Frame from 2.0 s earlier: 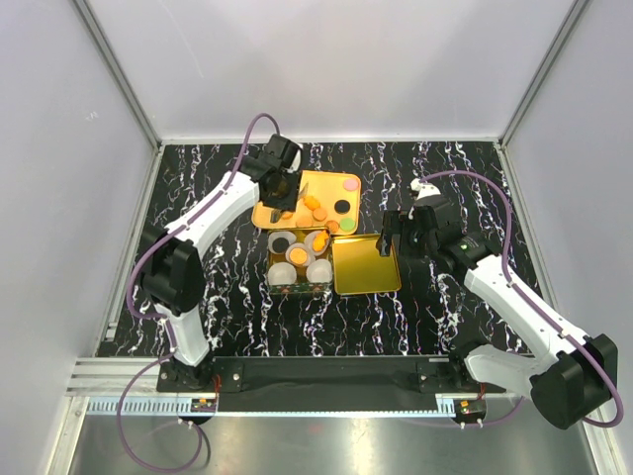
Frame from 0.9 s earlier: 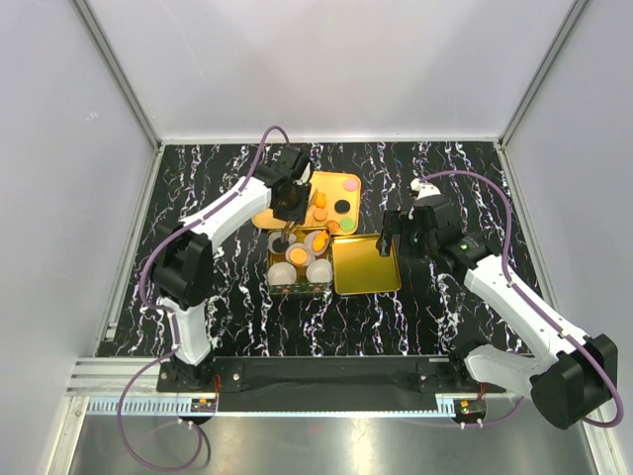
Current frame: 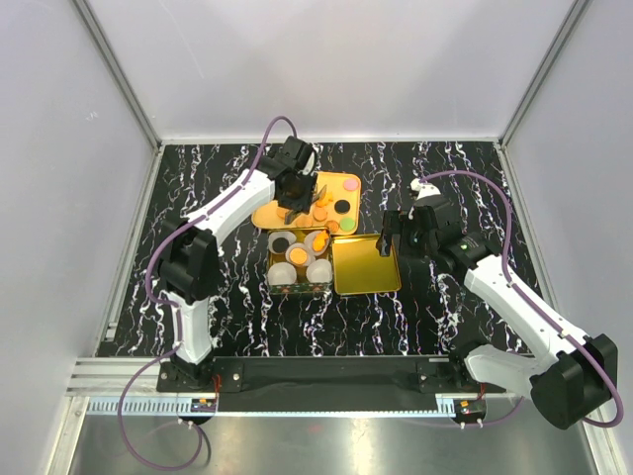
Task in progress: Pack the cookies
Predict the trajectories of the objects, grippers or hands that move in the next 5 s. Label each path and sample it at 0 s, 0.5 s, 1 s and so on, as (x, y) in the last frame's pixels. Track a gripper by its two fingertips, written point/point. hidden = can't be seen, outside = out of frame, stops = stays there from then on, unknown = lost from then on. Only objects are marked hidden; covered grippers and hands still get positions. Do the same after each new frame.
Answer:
orange fish-shaped cookie: (323, 199) (323, 199) (323, 199) (323, 199) (323, 199) (323, 199) (324, 199) (324, 199) (324, 198) (320, 196) (315, 188)

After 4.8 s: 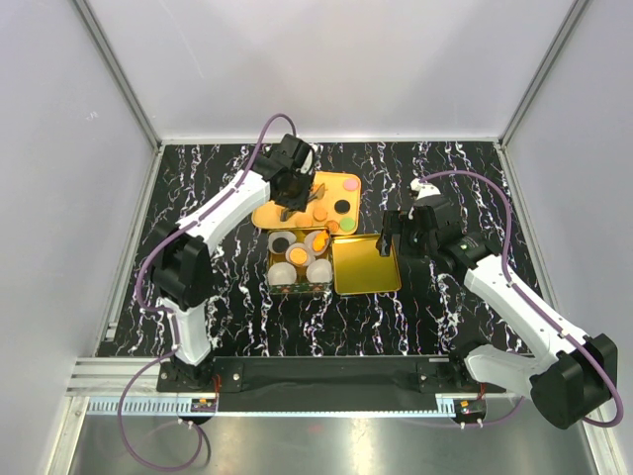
orange fish-shaped cookie: (316, 190) (312, 183) (301, 203) (310, 231) (314, 259) (316, 270) (316, 274) stops
metal tongs: (301, 202) (295, 199) (282, 216) (283, 246) (284, 273) (286, 283) (288, 283) (289, 282) (289, 266) (309, 212) (320, 200)
robot's left gripper: (294, 206)/(303, 209) (287, 203)/(297, 205) (273, 223)/(283, 225) (269, 249)/(278, 252) (273, 277)/(282, 281) (276, 286)/(285, 291) (276, 287)/(287, 292) (275, 286)/(287, 292) (278, 272)/(290, 278) (299, 209)/(311, 213) (312, 205)/(324, 209)

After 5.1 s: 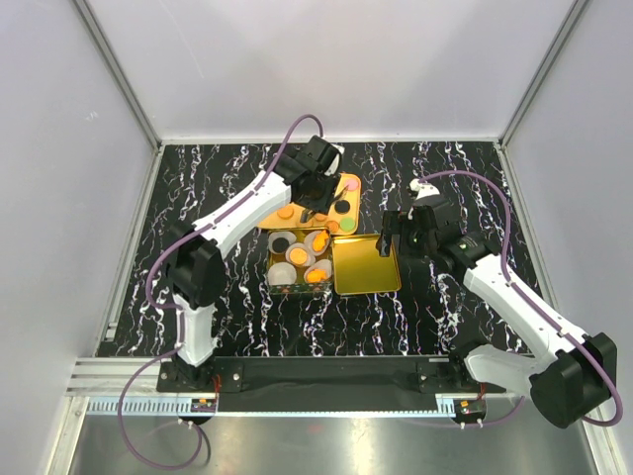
round black cookie: (342, 206) (342, 206) (342, 206) (342, 206) (341, 206) (340, 206) (339, 204) (337, 200) (334, 189) (325, 188) (303, 209)
metal tongs: (321, 201) (326, 203) (328, 206) (329, 209) (328, 214) (327, 212) (325, 211) (323, 205) (320, 199) (307, 202) (283, 225)
robot's left gripper: (312, 206)/(325, 210) (314, 207)/(328, 212) (315, 210)/(329, 215) (316, 212)/(330, 217) (314, 218)/(328, 223) (315, 218)/(327, 223) (314, 215)/(325, 219) (313, 208)/(324, 212) (310, 202)/(321, 205) (297, 201)/(309, 205) (271, 229)/(284, 233)

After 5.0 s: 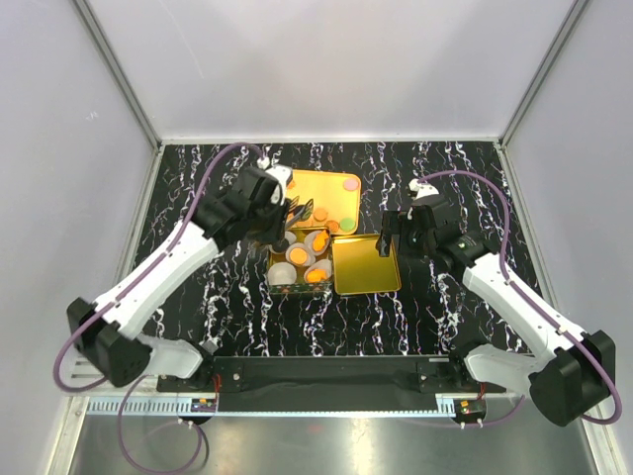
round black cookie: (302, 210) (280, 241) (280, 261) (281, 272) stops
metal tongs: (282, 227) (260, 260) (257, 281) (258, 289) (258, 290) (259, 289) (258, 269) (247, 227) (232, 214) (221, 219) (221, 223)
robot's left gripper: (270, 232)/(282, 235) (252, 265)/(264, 269) (246, 285)/(259, 288) (247, 294)/(260, 297) (247, 293)/(260, 297) (247, 293)/(262, 297) (248, 277)/(263, 281) (242, 235)/(257, 236) (219, 212)/(232, 209) (209, 226)/(227, 220) (211, 234)/(236, 225)

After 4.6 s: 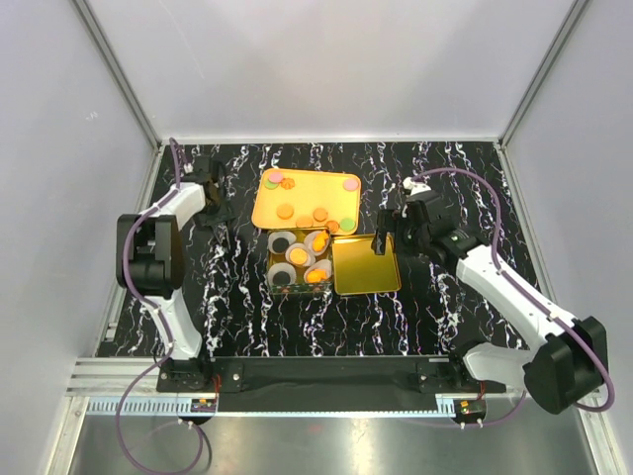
green tin lid with gold underside: (366, 264) (366, 264) (366, 264) (366, 264) (368, 262) (375, 257) (371, 245) (360, 235) (349, 231) (335, 230) (327, 233)
robot's left gripper: (209, 229)/(228, 222) (211, 234)/(237, 224) (201, 220)/(230, 206) (228, 197)/(260, 188) (278, 227)/(304, 227) (297, 231)/(323, 231) (310, 234)/(334, 233) (333, 228)/(346, 226) (339, 229)/(341, 228) (320, 222)/(323, 221) (312, 225)/(314, 224)
robot's right gripper: (374, 245)/(406, 245) (372, 243)/(403, 244) (381, 240)/(412, 244) (385, 253)/(407, 257) (395, 257)/(395, 257) (410, 256)/(410, 256) (411, 240)/(411, 240) (392, 235)/(392, 235) (383, 236)/(397, 239) (354, 254)/(387, 246) (311, 275)/(338, 249)

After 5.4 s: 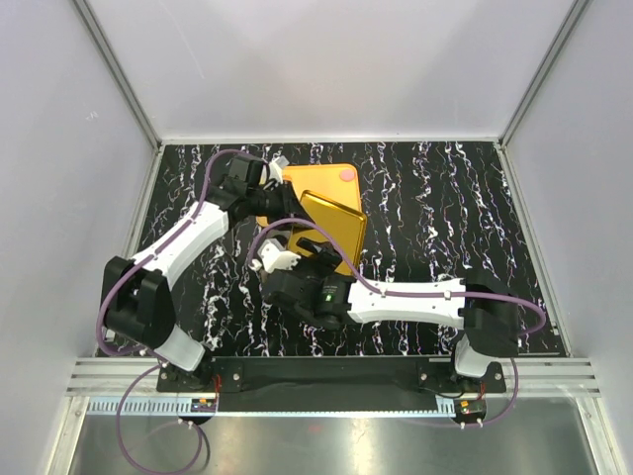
green tin lid with gold underside: (327, 234) (324, 231) (327, 229) hidden (297, 222) (284, 233) (287, 240) (292, 249) (298, 250) (303, 251) (303, 253)
robot's left gripper: (311, 225)/(314, 224) (310, 224)/(313, 222) (293, 217)/(315, 206) (245, 159)/(270, 144) (223, 196)/(252, 184) (224, 227)/(253, 215) (239, 238)/(267, 225) (252, 247)/(278, 234) (260, 252)/(285, 240) (262, 255)/(288, 244) (265, 253)/(290, 242)
robot's right gripper: (311, 264)/(328, 242) (321, 246)/(324, 242) (325, 240)/(327, 237) (329, 247)/(331, 244) (310, 219)/(313, 218) (286, 233)/(288, 234) (295, 237)/(295, 239) (300, 246)/(301, 248) (306, 247)/(306, 249) (317, 245)/(318, 249) (326, 248)/(327, 253)

